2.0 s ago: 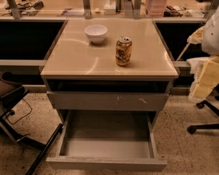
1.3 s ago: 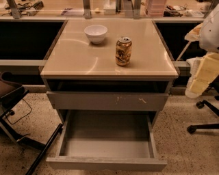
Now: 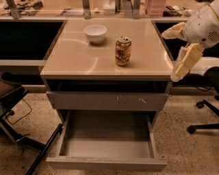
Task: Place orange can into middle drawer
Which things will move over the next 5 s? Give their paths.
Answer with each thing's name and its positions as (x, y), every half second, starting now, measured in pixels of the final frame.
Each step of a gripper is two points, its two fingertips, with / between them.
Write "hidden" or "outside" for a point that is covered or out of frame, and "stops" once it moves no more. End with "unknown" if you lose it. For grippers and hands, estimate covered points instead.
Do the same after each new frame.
robot gripper: (174, 79)/(163, 35) (160, 69)/(145, 31) (151, 63)/(140, 30) (146, 57)/(140, 29) (142, 55)/(138, 30) (138, 55)/(133, 31) (127, 54)/(123, 33) (127, 55)/(122, 37) (123, 55)/(121, 39) (120, 52)/(121, 41) (120, 51)/(123, 41)

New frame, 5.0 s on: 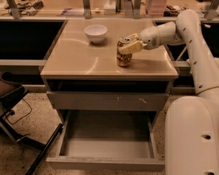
orange can: (125, 52) (140, 38) (139, 23) (129, 6) (126, 5) (136, 26) (138, 54) (140, 56) (141, 72) (142, 94) (145, 106)
robot gripper: (120, 51)/(123, 41) (135, 40)/(138, 24) outside outside (120, 4)/(127, 0) (125, 36)/(136, 12) (124, 68)/(138, 38) (125, 70)/(140, 41) (128, 83)/(140, 58) (131, 103)/(141, 82) (136, 114)/(145, 96)

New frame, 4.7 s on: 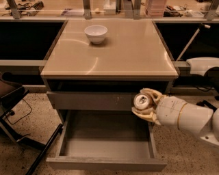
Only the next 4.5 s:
orange can: (142, 102) (147, 109) (141, 117) (131, 127) (128, 131) (125, 133) (120, 132) (117, 132) (118, 132) (119, 133)
robot gripper: (132, 109)/(141, 91) (138, 116)/(147, 99) (133, 124)/(141, 108) (123, 133)/(131, 118) (120, 138)/(128, 123) (118, 138)/(126, 125) (113, 138)/(121, 126) (111, 137)/(118, 126) (112, 137)/(120, 126) (113, 137)/(121, 126)

